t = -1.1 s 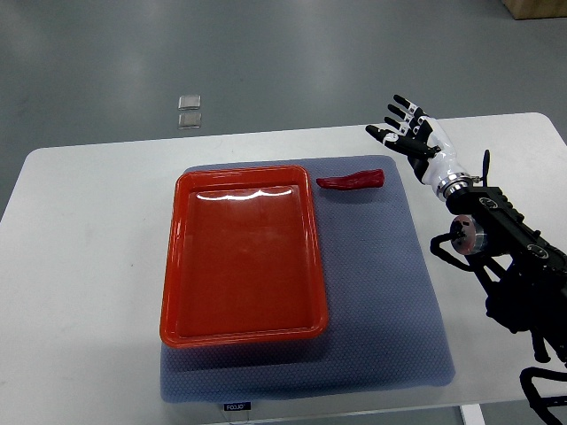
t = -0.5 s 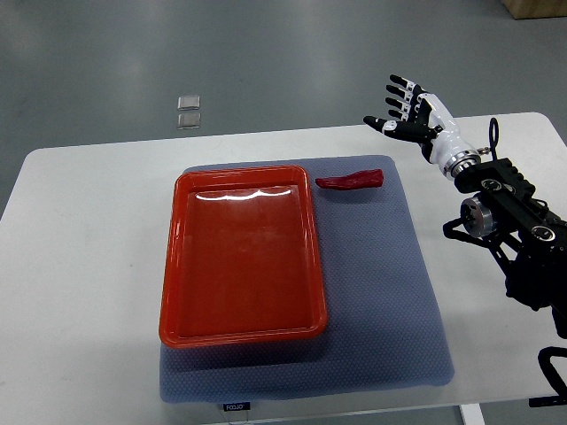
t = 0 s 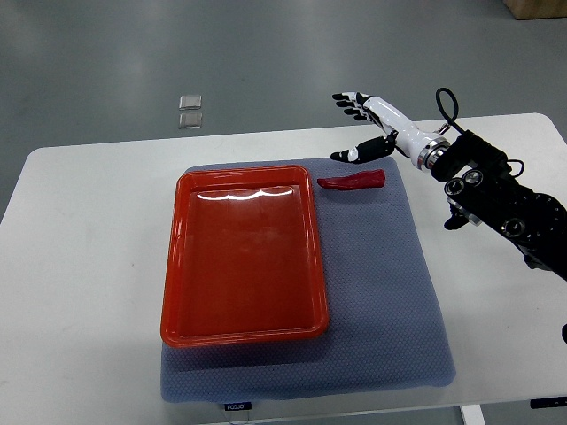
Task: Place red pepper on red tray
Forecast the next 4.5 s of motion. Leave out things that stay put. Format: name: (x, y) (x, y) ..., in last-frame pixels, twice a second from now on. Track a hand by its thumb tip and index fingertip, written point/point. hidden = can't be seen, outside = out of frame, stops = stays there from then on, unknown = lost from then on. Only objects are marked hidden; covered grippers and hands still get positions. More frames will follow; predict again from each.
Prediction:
red pepper: (353, 181) (353, 181) (353, 181) (353, 181) (353, 176) (325, 158) (277, 187) (238, 243) (242, 255) (242, 255)
white five-fingered robot hand: (332, 157)/(334, 97) (348, 189)/(328, 137) (358, 194)/(335, 151) (361, 194)/(342, 165) (364, 188)/(349, 167) (336, 169)/(321, 150) (289, 194)/(271, 179) (255, 246)/(226, 232) (263, 245)/(216, 205) (260, 171)/(235, 111)

